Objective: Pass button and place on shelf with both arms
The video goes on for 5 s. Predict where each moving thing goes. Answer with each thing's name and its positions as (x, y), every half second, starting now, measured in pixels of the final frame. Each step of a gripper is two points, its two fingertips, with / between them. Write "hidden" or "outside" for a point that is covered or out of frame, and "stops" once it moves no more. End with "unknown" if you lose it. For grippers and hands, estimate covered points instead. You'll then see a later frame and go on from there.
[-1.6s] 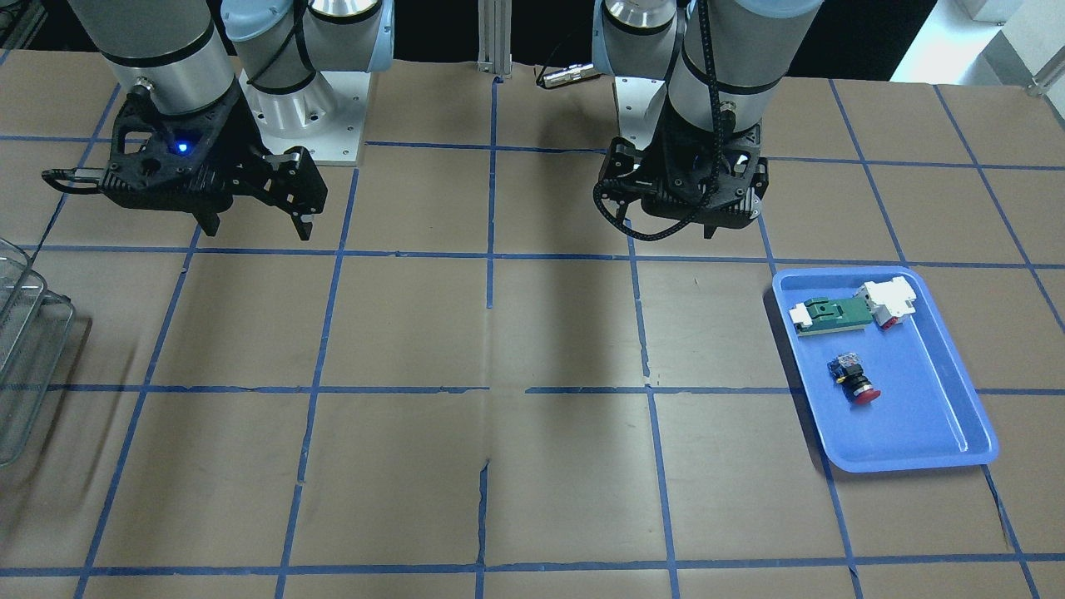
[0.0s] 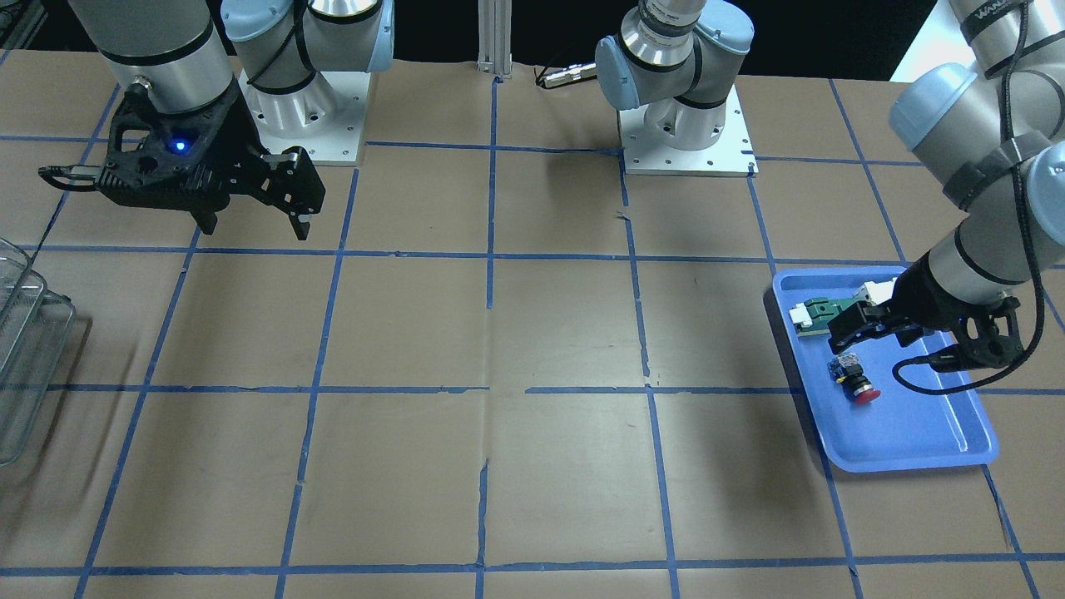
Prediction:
red-capped push button: (855, 378) (855, 378) (855, 378) (861, 386) (870, 398) (836, 401) (716, 372) (574, 314) (431, 248) (365, 202) (340, 180)
robot's left gripper: (894, 343)/(833, 350) (879, 375)/(822, 376) (876, 367)/(824, 369) (862, 368)/(825, 369) (869, 382)/(843, 379) (861, 392)/(831, 377) (747, 378)/(722, 351) (583, 341)/(572, 309) (448, 274)/(447, 242) (386, 236)/(388, 203) (348, 207)/(352, 174)
robot's right gripper: (301, 233)/(216, 228) (302, 233)/(217, 229) (303, 233)/(218, 228) (303, 233)/(218, 229) (303, 233)/(218, 228) (304, 232)/(219, 228) (322, 231)/(239, 232) (328, 222)/(249, 249) (269, 204)/(194, 259) (278, 161)/(223, 231) (271, 143)/(225, 211)

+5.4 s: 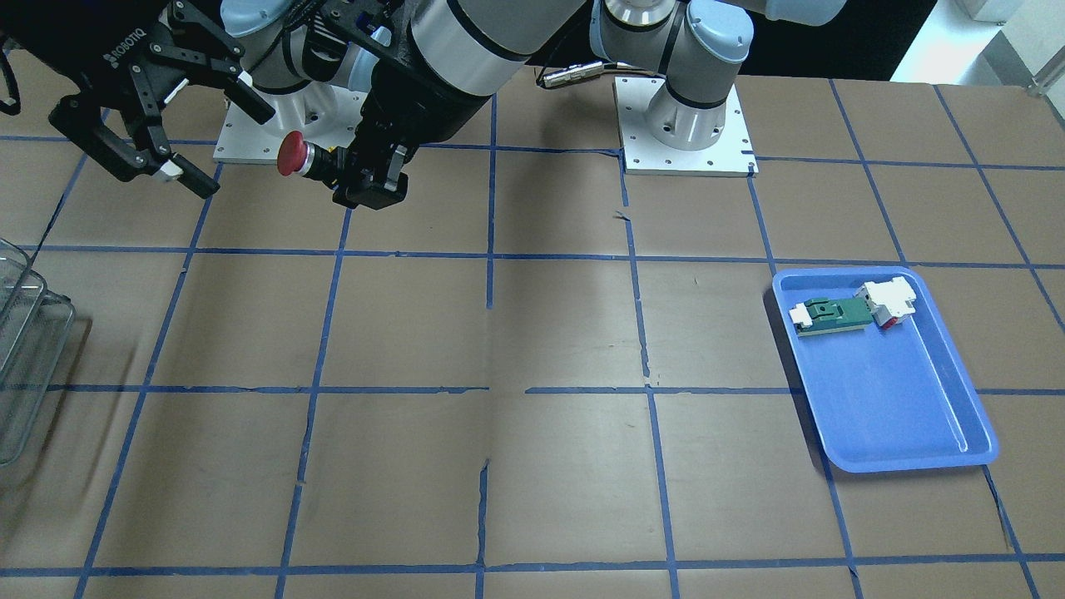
red-capped push button: (323, 165) (324, 161) (324, 157) (322, 146) (324, 133) (328, 122) (329, 118) (329, 113) (325, 119) (320, 124) hidden
robot's left gripper: (342, 201)/(347, 168) (341, 197)/(347, 164) (343, 196)/(349, 163) (342, 188)/(349, 156) (342, 173)/(349, 141) (349, 162)/(355, 131) (350, 159)/(356, 128) (349, 154)/(356, 124) (350, 149)/(357, 119) (363, 168)/(374, 107) (480, 236)/(459, 161)
robot's right gripper: (270, 121)/(219, 190) (293, 79)/(250, 150) (302, 73)/(261, 145) (315, 72)/(276, 144) (318, 78)/(278, 150) (324, 76)/(285, 150) (334, 75)/(297, 149) (342, 80)/(311, 143) (340, 103)/(324, 137) (338, 108)/(324, 138) (247, 193)/(229, 222)

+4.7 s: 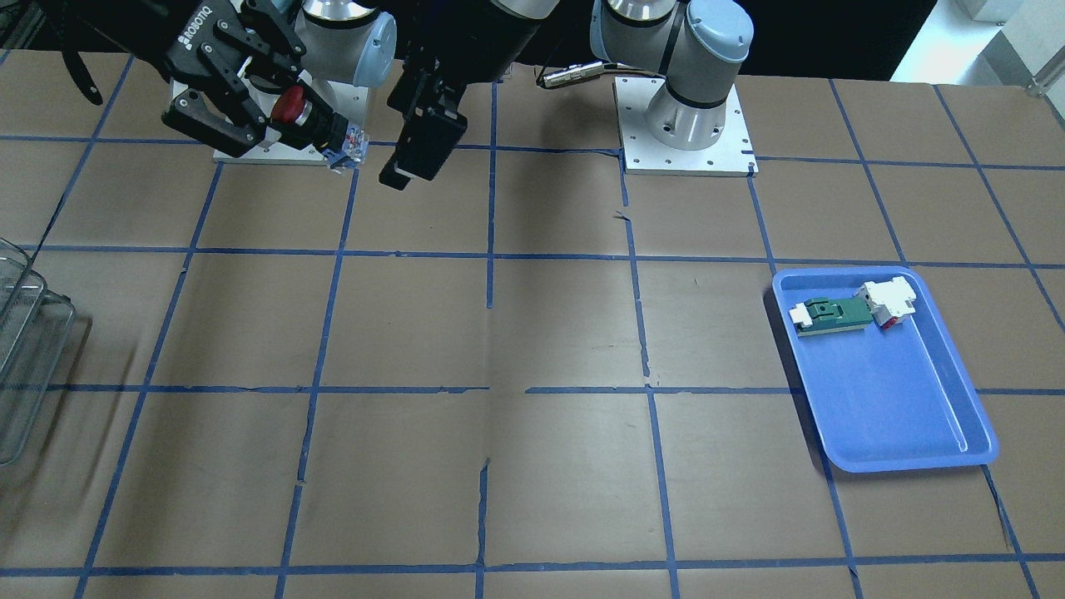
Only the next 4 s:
robot's left gripper: (388, 183)/(394, 114) (546, 264)/(505, 189) (665, 289)/(594, 239) (731, 258)/(649, 233) (740, 241)/(657, 228) (745, 233)/(661, 222) (749, 226)/(663, 215) (746, 211)/(662, 200) (748, 215)/(664, 205)
robot's right gripper: (329, 118)/(314, 148) (166, 248)/(143, 276) outside outside outside outside outside (142, 190)/(40, 217) (274, 187)/(182, 194)

